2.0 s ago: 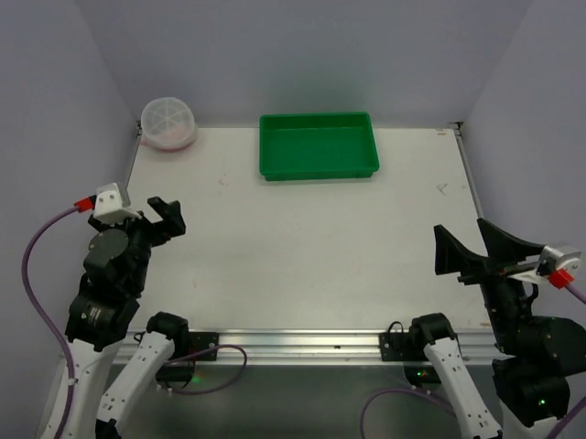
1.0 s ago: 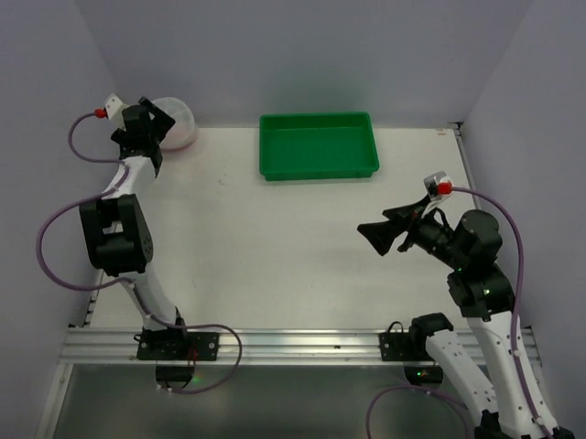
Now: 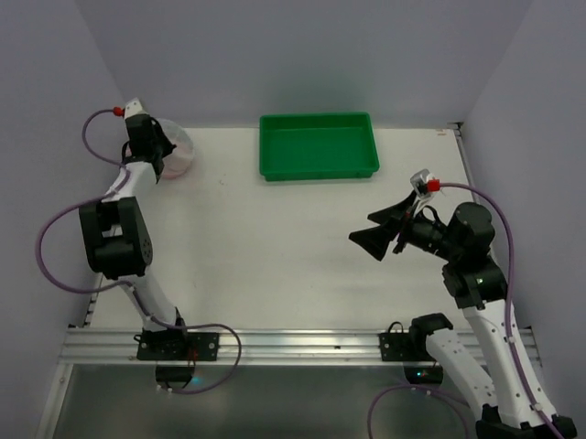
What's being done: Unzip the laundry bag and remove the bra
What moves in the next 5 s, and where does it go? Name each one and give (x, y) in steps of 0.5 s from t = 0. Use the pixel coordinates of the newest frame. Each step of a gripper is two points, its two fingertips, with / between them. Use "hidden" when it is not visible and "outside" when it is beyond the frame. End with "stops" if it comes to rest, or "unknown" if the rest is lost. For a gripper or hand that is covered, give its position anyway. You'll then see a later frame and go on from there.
white mesh laundry bag with pink trim: (168, 149) (212, 200) (276, 236) (284, 241) (286, 244) (287, 245) (293, 250) (290, 240) (292, 237) stops
robot's left gripper: (167, 141)/(167, 141) (235, 202)/(235, 202) (307, 261)/(326, 275) (295, 266)/(327, 277) (250, 274)/(276, 268) (256, 262)/(278, 256) (247, 246)/(271, 241) (254, 248)/(274, 238) (272, 252)/(285, 244) (283, 240)/(283, 240) (287, 233)/(287, 233)
robot's right gripper: (351, 235)/(367, 217) (364, 243)/(384, 225) (376, 247)/(401, 233) (387, 242)/(414, 228) (338, 214)/(361, 211) (287, 205)/(306, 205) (316, 241)/(316, 241) (310, 234)/(310, 234) (304, 228)/(304, 228) (306, 234)/(321, 238) (295, 251)/(305, 250)

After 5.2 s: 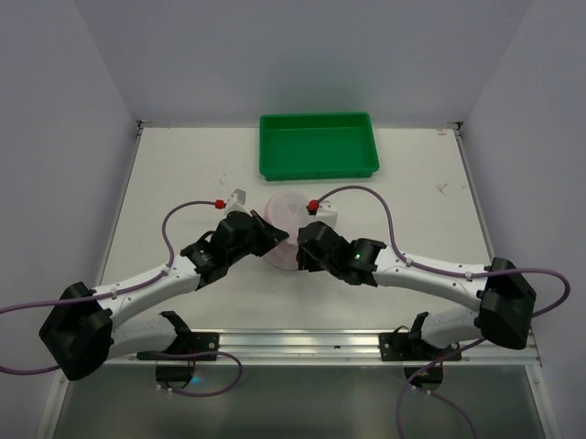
white mesh laundry bag with pink trim: (291, 231) (291, 231) (291, 231) (294, 231) (303, 230) (311, 229) (308, 228) (304, 227) (300, 219) stops
robot's left gripper: (286, 234)/(286, 234) (286, 234)/(286, 234) (285, 233)/(285, 233) (283, 237)/(283, 237) (275, 211)/(286, 210) (258, 226)/(279, 216) (287, 234)/(287, 234) (280, 226)/(280, 226) (269, 198)/(292, 191) (262, 237)/(279, 229) (276, 229)/(276, 229)
robot's right gripper: (298, 256)/(308, 255) (295, 250)/(304, 249) (301, 248)/(301, 248) (325, 244)/(325, 244) (313, 244)/(313, 244) (282, 249)/(282, 249) (283, 249)/(283, 249) (337, 240)/(337, 240) (292, 249)/(292, 249) (278, 242)/(278, 242) (315, 235)/(315, 235)

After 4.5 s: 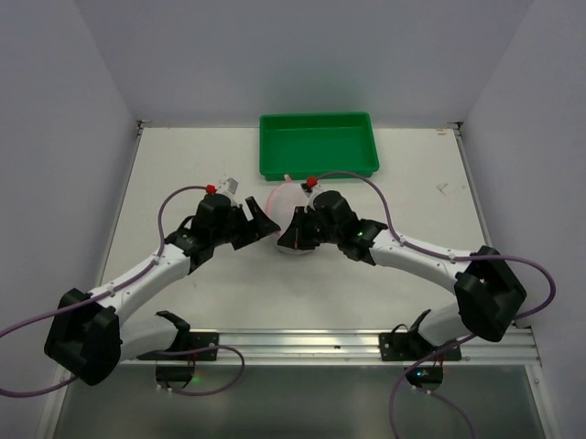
white mesh laundry bag with pink trim: (296, 219) (297, 219) (299, 219) (298, 220) (295, 222) (292, 222) (291, 228) (290, 228) (292, 230) stops
robot's left gripper: (260, 236)/(279, 227) (276, 229)/(276, 229) (275, 207)/(280, 205) (255, 215)/(278, 205) (277, 224)/(277, 224) (273, 233)/(273, 233) (245, 238)/(269, 231) (245, 247)/(263, 241) (254, 256)/(266, 251) (263, 248)/(273, 244) (273, 249)/(273, 249)
robot's right gripper: (279, 242)/(279, 242) (307, 238)/(307, 238) (317, 240)/(317, 240) (282, 236)/(282, 236) (282, 238)/(282, 238) (321, 231)/(321, 231) (325, 215)/(344, 213) (285, 207)/(307, 202) (286, 241)/(308, 237) (289, 246)/(311, 245) (282, 234)/(306, 230)

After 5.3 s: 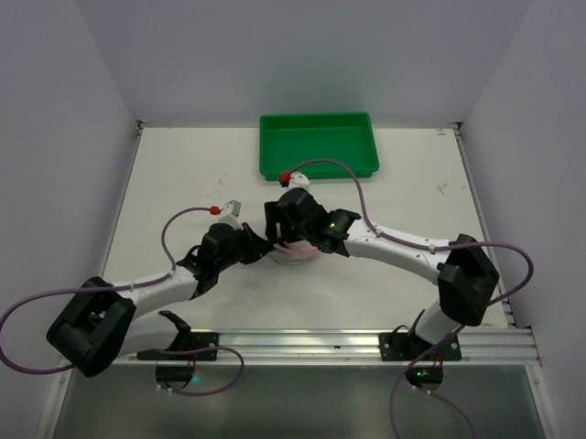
white mesh laundry bag with pink trim: (295, 236) (296, 237) (298, 237) (300, 238) (300, 238) (300, 238) (300, 238) (300, 238) (294, 238) (295, 245) (300, 254)
pink bra: hidden hidden hidden (294, 241) (294, 241) (295, 241) (295, 241) (295, 241) (293, 237) (289, 243) (283, 256)
robot's left gripper: (273, 245)/(273, 245) (269, 245)/(269, 245) (268, 246)/(268, 246) (267, 250)/(267, 250) (266, 252)/(266, 252) (266, 252)/(266, 252) (266, 252)/(266, 252) (266, 254)/(266, 254) (265, 253)/(265, 253) (265, 250)/(265, 250) (265, 232)/(265, 232)
robot's right gripper: (268, 231)/(292, 226) (293, 229)/(303, 228) (345, 212)/(367, 215) (287, 237)/(304, 229) (278, 243)/(297, 234) (279, 236)/(296, 228) (281, 234)/(294, 228) (275, 238)/(295, 230) (289, 228)/(290, 227) (288, 234)/(288, 233) (283, 252)/(284, 252)

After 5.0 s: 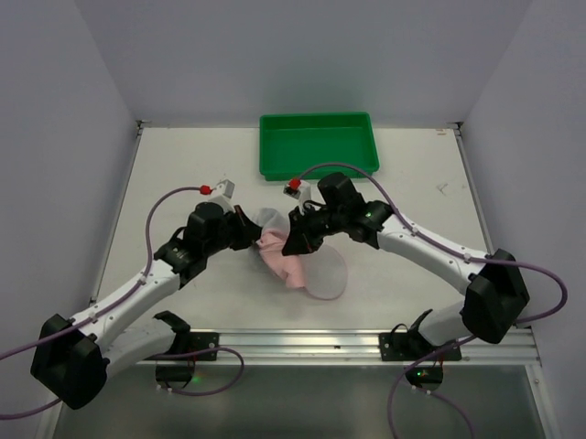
pink bra: (283, 256) (272, 217) (294, 136) (329, 130) (340, 141) (329, 148) stops
black bra: hidden (282, 260) (281, 258) (281, 258) (282, 259) (282, 259) (283, 258) (284, 256) (283, 253) (279, 251) (274, 248)
robot's left gripper: (265, 232)/(265, 232) (259, 260)/(259, 260) (261, 260)/(261, 260) (262, 261)/(262, 261) (263, 262)/(263, 262) (263, 261)/(263, 261) (264, 260)/(264, 260) (264, 257)/(264, 257) (264, 257)/(264, 257) (260, 257)/(262, 256) (249, 259)/(259, 255)
robot's right gripper: (283, 252)/(284, 252) (297, 194)/(297, 194) (337, 93)/(337, 93) (358, 110)/(358, 110) (345, 128)/(350, 129) (334, 129)/(354, 132) (285, 228)/(299, 221) (274, 261)/(292, 254) (268, 258)/(291, 251) (275, 256)/(275, 256) (277, 247)/(277, 247)

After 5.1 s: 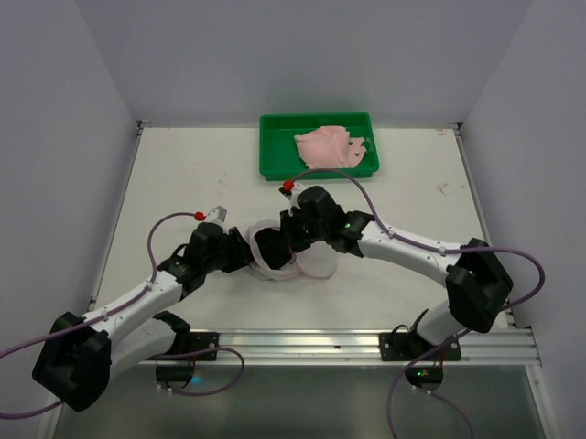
white mesh laundry bag with pink trim: (290, 252) (295, 260) (297, 269) (297, 269) (297, 269) (297, 269) (297, 269) (298, 268) (306, 264) (310, 252) (314, 248)
black bra: (273, 248) (283, 252) (293, 214) (294, 147) (287, 127) (289, 137) stops
robot's left gripper: (249, 259)/(258, 255) (243, 262)/(258, 256) (240, 265)/(257, 259) (223, 237)/(250, 229) (209, 226)/(239, 220) (210, 227)/(240, 222) (213, 227)/(243, 222) (238, 255)/(260, 252) (268, 253)/(272, 252) (274, 251)/(274, 251) (280, 240)/(280, 240)
robot's right gripper: (276, 247)/(276, 247) (279, 231)/(279, 231) (285, 174)/(285, 174) (291, 98)/(291, 98) (282, 120)/(282, 120) (313, 140)/(317, 141) (318, 121)/(342, 127) (312, 228)/(337, 229) (304, 273)/(325, 276) (309, 239)/(330, 244) (309, 269)/(333, 261)

